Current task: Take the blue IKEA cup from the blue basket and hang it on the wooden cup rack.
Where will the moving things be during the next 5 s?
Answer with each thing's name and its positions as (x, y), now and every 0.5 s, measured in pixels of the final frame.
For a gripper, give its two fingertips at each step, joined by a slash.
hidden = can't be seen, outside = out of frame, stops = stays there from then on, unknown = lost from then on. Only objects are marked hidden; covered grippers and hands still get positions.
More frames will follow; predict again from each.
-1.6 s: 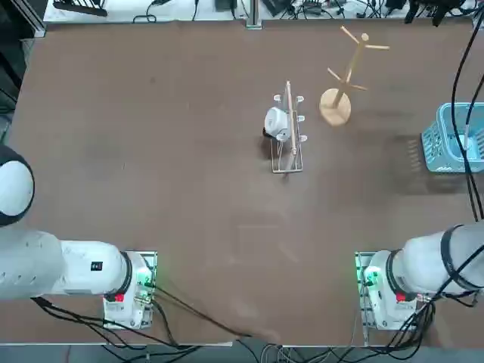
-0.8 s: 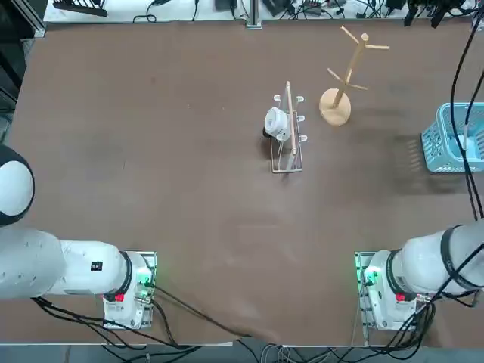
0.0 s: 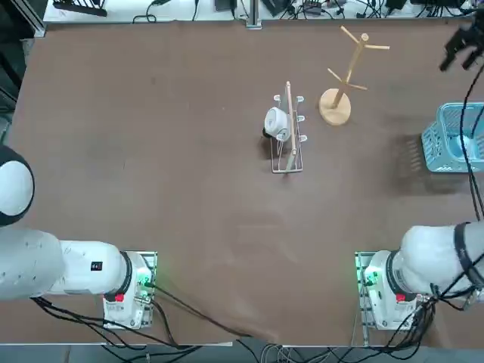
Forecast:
light blue cup: (463, 147) (463, 147) (463, 147) (463, 147) (463, 147) (463, 147) (463, 147) (463, 147) (463, 147) (463, 139) (472, 123)
right gripper: (442, 69)/(465, 68) (446, 92)/(466, 93) (450, 116)/(468, 117) (455, 139)/(469, 142) (452, 142)/(466, 145) (451, 145)/(464, 147) (451, 145)/(464, 147) (451, 145)/(462, 146) (451, 144)/(457, 145) (459, 131)/(463, 133) (472, 113)/(477, 116)

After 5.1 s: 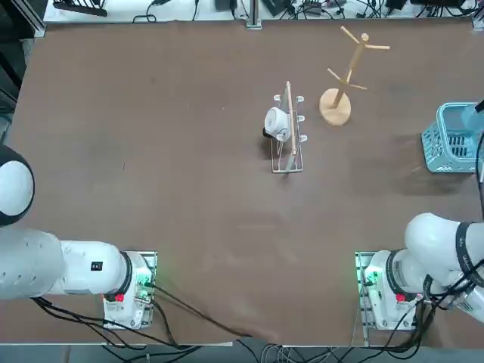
light blue cup: (474, 118) (472, 85) (451, 58) (430, 35) (409, 28) (398, 28) (392, 31) (394, 33) (401, 30) stops
right gripper: (476, 109)/(480, 111) (477, 76)/(482, 79) (459, 48)/(463, 51) (439, 25)/(443, 27) (418, 19)/(422, 21) (406, 17)/(410, 19) (400, 19)/(404, 22) (401, 21)/(405, 23) (408, 19)/(412, 21) stops

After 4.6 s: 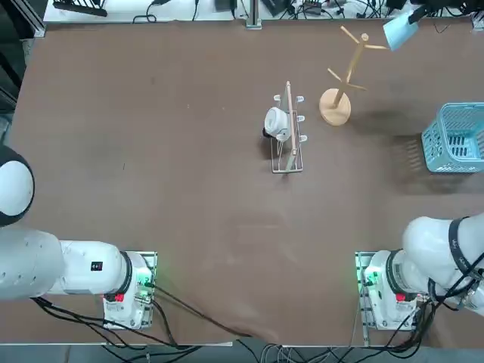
light blue cup: (400, 30) (402, 32) (405, 34) (405, 36) (402, 37) (394, 36) (388, 38) (383, 46) (378, 54) stops
right gripper: (408, 20)/(412, 22) (411, 21)/(414, 24) (413, 23)/(416, 26) (413, 25)/(417, 28) (410, 27)/(413, 29) (402, 25)/(405, 28) (396, 24)/(400, 24) (394, 24)/(399, 19) (391, 24)/(398, 15) (402, 13)/(413, 7) (412, 21)/(431, 18)

